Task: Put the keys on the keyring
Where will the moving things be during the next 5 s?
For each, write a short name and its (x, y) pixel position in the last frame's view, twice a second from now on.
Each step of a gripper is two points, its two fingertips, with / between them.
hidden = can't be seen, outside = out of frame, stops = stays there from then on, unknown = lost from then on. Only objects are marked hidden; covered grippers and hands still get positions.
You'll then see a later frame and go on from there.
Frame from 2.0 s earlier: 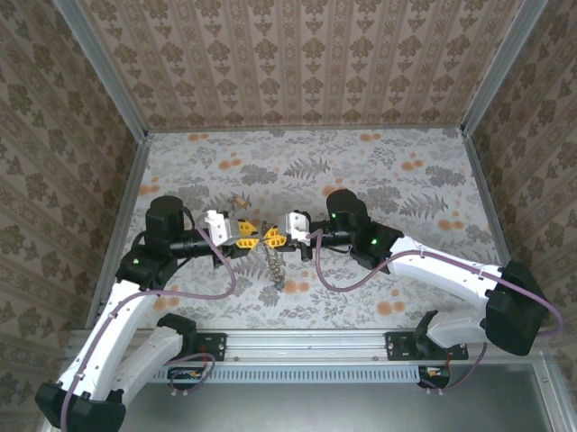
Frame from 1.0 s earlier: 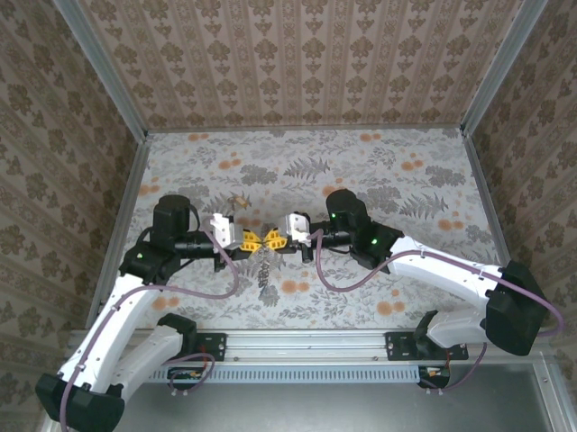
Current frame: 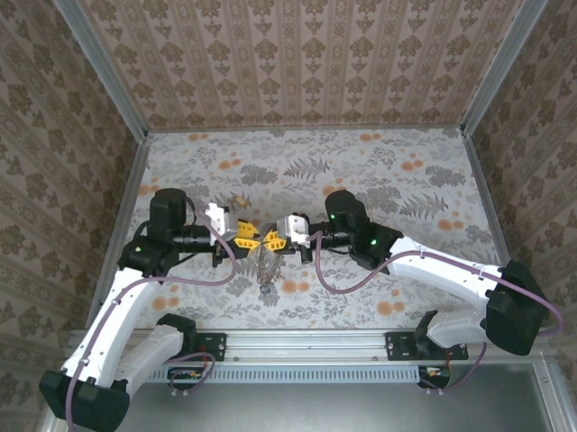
large metal keyring: (267, 257) (266, 257) (268, 255) (270, 253) (272, 254) (253, 246) (213, 220) (189, 205) (189, 206) (228, 234) (264, 261)
key with yellow tag: (238, 201) (238, 201) (238, 201) (238, 201) (238, 201) (238, 201) (238, 201) hidden hidden hidden (314, 259)
robot's left gripper: (259, 235)/(259, 243) (262, 240)/(262, 245) (262, 240)/(263, 245) (263, 240)/(263, 240) (261, 238)/(261, 239) (246, 231)/(246, 231) (198, 208)/(198, 208) (168, 196)/(168, 196) (172, 195)/(172, 195) (206, 203)/(206, 203) (254, 243)/(254, 243)
robot's right gripper: (264, 245)/(264, 244) (264, 244)/(264, 244) (264, 244)/(264, 243) (265, 243)/(265, 240) (273, 247)/(273, 232) (271, 202)/(282, 189) (246, 185)/(258, 182) (229, 198)/(239, 195) (238, 206)/(244, 204) (294, 250)/(300, 248) (314, 248)/(319, 240)

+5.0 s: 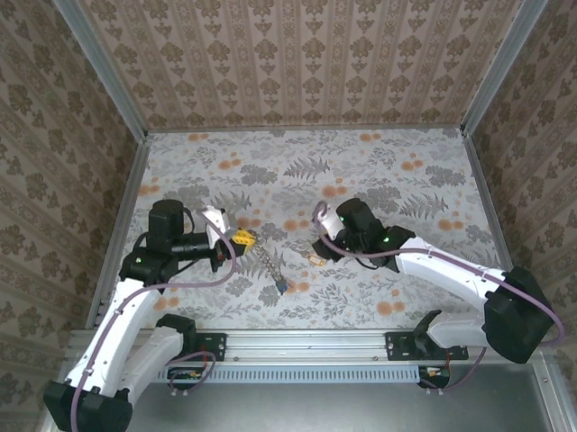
large metal keyring: (265, 260) (262, 269) (268, 276) (265, 274) (265, 272) (263, 269) stops
robot's left gripper: (253, 240)/(253, 240) (261, 264)/(261, 264) (260, 267)/(260, 267) (258, 267)/(258, 267) (258, 264)/(258, 264) (257, 261)/(257, 261) stops
robot's right gripper: (314, 244)/(320, 238) (317, 268)/(317, 257) (313, 266)/(312, 257) (311, 265)/(309, 255) (308, 254)/(308, 245) (314, 262)/(314, 252) (311, 257)/(312, 249) (309, 255)/(309, 252) stops

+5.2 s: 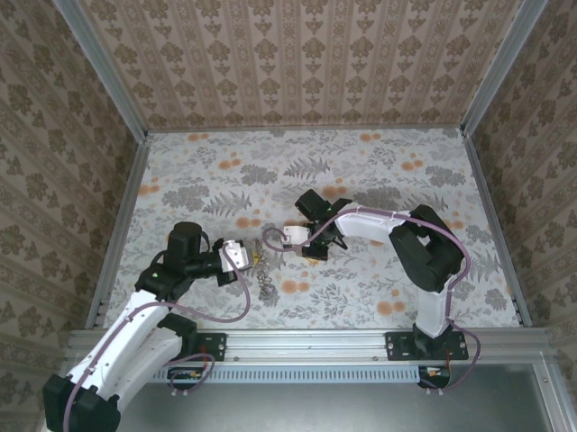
large metal keyring: (261, 266) (265, 262) (270, 260) (270, 261) (270, 261) (270, 261) (270, 261) (271, 260) stops
key with yellow tag: (311, 259) (305, 245) hidden (275, 253) (271, 253) stops
robot's left gripper: (256, 258)/(256, 258) (258, 249)/(258, 249) (264, 251)/(264, 251) (264, 251)/(264, 251) (264, 250)/(264, 250) (264, 249)/(264, 249) stops
robot's right gripper: (305, 254)/(305, 253) (301, 243)/(301, 242) (281, 249)/(281, 248) (276, 251)/(276, 250) (272, 248)/(272, 248) (272, 249)/(272, 248) (273, 251)/(273, 251) (274, 252)/(274, 251) (271, 248)/(272, 247) (277, 242)/(277, 241) (275, 248)/(278, 240)

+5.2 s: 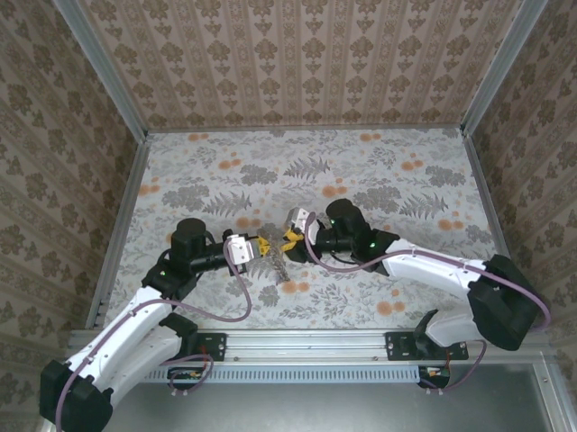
large metal keyring: (275, 257) (278, 259) (285, 263) (288, 263) (288, 261) (290, 263) stops
key with yellow tag: (270, 250) (274, 253) (281, 257) (282, 256) hidden hidden hidden hidden hidden (290, 252) (289, 253)
robot's left gripper: (268, 245)/(268, 245) (273, 247)/(273, 247) (280, 250)/(280, 250) (279, 243)/(280, 249) (282, 243)/(283, 250) (287, 245)/(288, 250) (287, 243)/(288, 251) (288, 243)/(289, 249) stops
robot's right gripper: (281, 248)/(284, 239) (285, 249)/(286, 239) (285, 249)/(285, 247) (289, 246)/(289, 246) (292, 245)/(292, 244) (293, 249)/(293, 248) (294, 249)/(294, 248) (294, 248)/(294, 247) (293, 246)/(293, 246) (295, 250)/(296, 244) (297, 251)/(298, 242)

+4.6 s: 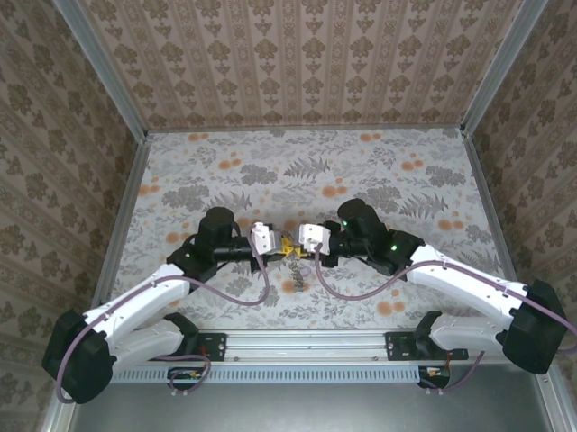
large metal keyring: (293, 261) (293, 261) (290, 258) (295, 258) (292, 258) (288, 259) (295, 261) (295, 262) (302, 262) stops
robot's right gripper: (296, 249)/(296, 242) (298, 250)/(299, 242) (295, 251)/(296, 247) (304, 247)/(305, 238) (302, 246)/(302, 243) (296, 244)/(297, 239) (300, 246)/(300, 245) (301, 249)/(301, 249) (310, 242)/(311, 235) (311, 248)/(311, 240) (307, 246)/(307, 244)

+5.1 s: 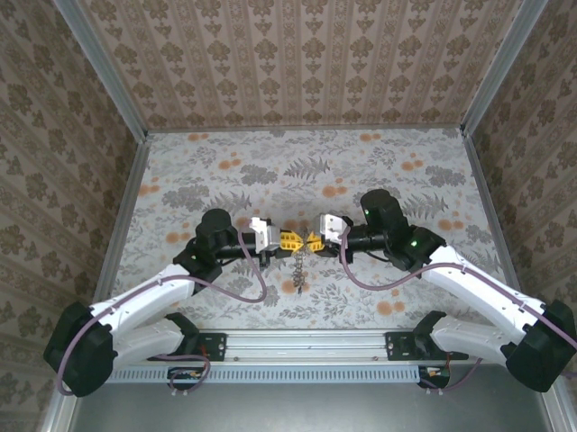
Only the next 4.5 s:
key with yellow tag: (299, 249) (299, 248) (298, 246) (296, 243) (294, 240) (295, 243) (294, 239) stops
robot's right gripper: (307, 246)/(307, 242) (304, 241)/(304, 241) (306, 244)/(306, 243) (303, 245)/(303, 244) (304, 245)/(304, 244) (304, 246)/(304, 245) (306, 250)/(306, 243) (309, 246)/(309, 245) (312, 255)/(312, 250) (316, 247)/(317, 235)

